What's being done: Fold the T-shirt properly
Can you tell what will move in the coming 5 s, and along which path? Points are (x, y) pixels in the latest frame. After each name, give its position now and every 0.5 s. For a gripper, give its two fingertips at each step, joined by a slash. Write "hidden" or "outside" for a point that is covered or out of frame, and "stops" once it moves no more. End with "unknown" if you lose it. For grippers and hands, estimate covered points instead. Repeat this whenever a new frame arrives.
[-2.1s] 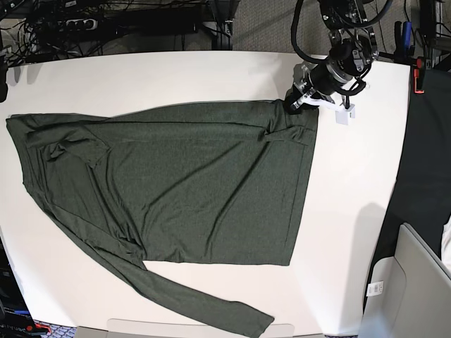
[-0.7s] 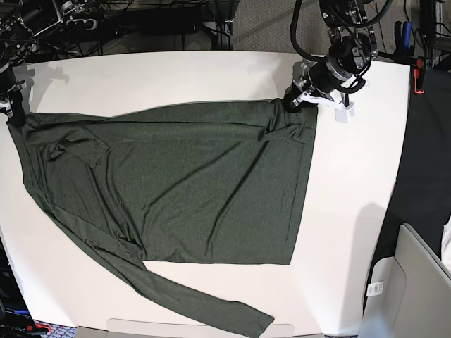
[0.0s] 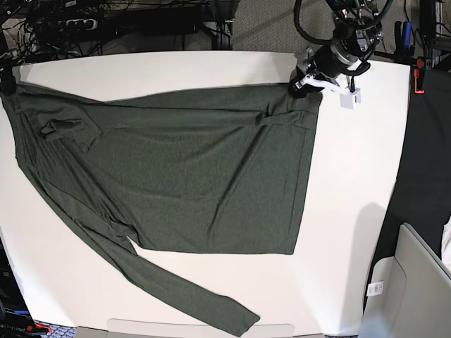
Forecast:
dark green long-sleeved T-shirt: (173, 177) (173, 161) stops
robot's left gripper: (295, 93)/(294, 93) (311, 83)/(310, 84) (309, 80)/(308, 81) (306, 71)/(304, 72) (307, 64)/(303, 67) (335, 55)/(331, 59) (340, 101)/(335, 104) (319, 149)/(313, 151) (306, 186)/(300, 189) (304, 205)/(298, 208) (296, 202)/(290, 205)
robot's right gripper: (15, 93)/(14, 92) (9, 84)/(9, 83) (8, 85)/(8, 84) (5, 79)/(4, 74) (1, 75)/(1, 69) (1, 75)/(1, 70) outside outside (2, 179)/outside (34, 202)/(26, 199) (36, 204)/(28, 201)

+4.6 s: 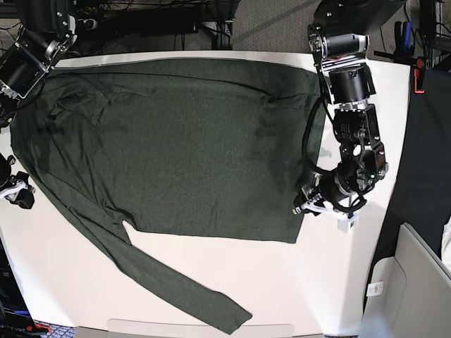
robot's left gripper: (304, 203)/(298, 207) (299, 202)/(293, 205) (316, 204)/(311, 207) (306, 201)/(300, 205) (288, 201)/(287, 202) (307, 195)/(307, 196) (311, 191)/(310, 191) (310, 190)/(309, 190) (310, 190)/(309, 190) (310, 190)/(309, 190) (330, 190)/(329, 191)
robot's right gripper: (34, 202)/(27, 199) (32, 200)/(25, 196) (33, 199)/(25, 196) (33, 200)/(25, 197) (33, 200)/(25, 197) (35, 198)/(28, 194) (38, 203)/(30, 199) (50, 198)/(42, 195) (45, 188)/(36, 186) (49, 174)/(41, 172) (63, 175)/(55, 173)

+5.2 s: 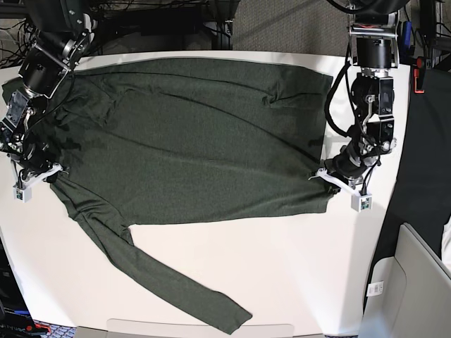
dark green long-sleeved T-shirt: (175, 150) (171, 147) (168, 142) (164, 134) (163, 130) (162, 129) stops
robot's left gripper: (329, 189)/(328, 189) (325, 188)/(324, 188) (338, 177)/(337, 177) (334, 157)/(333, 157) (332, 145)/(331, 145) (329, 132)/(328, 132) (324, 113)/(323, 113) (323, 110)/(322, 110) stops
robot's right gripper: (59, 173)/(58, 173) (47, 184)/(46, 184) (30, 162)/(29, 161) (19, 143)/(18, 143) (22, 136)/(22, 136) (23, 133)/(22, 133) (24, 130)/(23, 130) (24, 117)/(23, 117) (25, 124)/(25, 124) (24, 158)/(23, 157) (28, 137)/(15, 133)

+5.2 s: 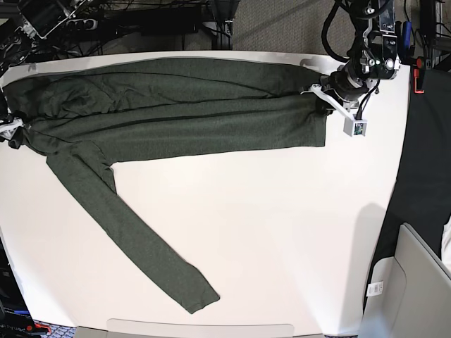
robot's left gripper: (320, 110)/(319, 110) (322, 116)/(319, 116) (330, 125)/(321, 125) (334, 128)/(325, 128) (333, 128)/(324, 128) (334, 130)/(325, 130) (334, 130)/(324, 130) (334, 129)/(324, 129) (333, 129)/(323, 129) (333, 123)/(324, 123) (333, 123)/(324, 123)
robot's right gripper: (22, 142)/(9, 136) (49, 179)/(35, 174) (60, 190)/(46, 185) (91, 219)/(77, 217) (81, 203)/(66, 202) (79, 187)/(65, 186) (83, 182)/(82, 182) (96, 166)/(95, 166) (66, 199)/(56, 199) (85, 185)/(69, 185) (93, 188)/(80, 187)

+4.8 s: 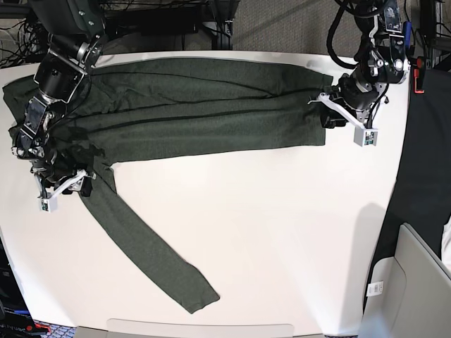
robot's right gripper: (93, 188)/(77, 187) (95, 184)/(93, 184) (94, 174)/(93, 174) (122, 142)/(121, 142) (147, 126)/(146, 127) (141, 107)/(140, 108) (118, 130)/(117, 131) (129, 173)/(121, 175) (133, 199)/(123, 199) (156, 211)/(145, 210) (160, 207)/(150, 207)

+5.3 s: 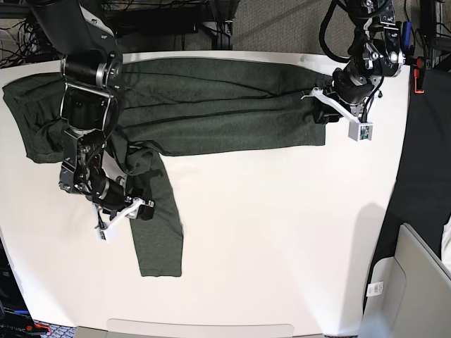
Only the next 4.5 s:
dark green long-sleeved T-shirt: (162, 121) (163, 120) (163, 119) (164, 116) (164, 112) (164, 110) stops
robot's right gripper: (154, 210)/(144, 209) (167, 203)/(156, 204) (177, 195)/(176, 196) (186, 175)/(185, 175) (219, 140)/(218, 141) (242, 114)/(241, 115) (249, 95)/(240, 109) (215, 133)/(194, 154) (227, 139)/(207, 155) (225, 138)/(221, 142)

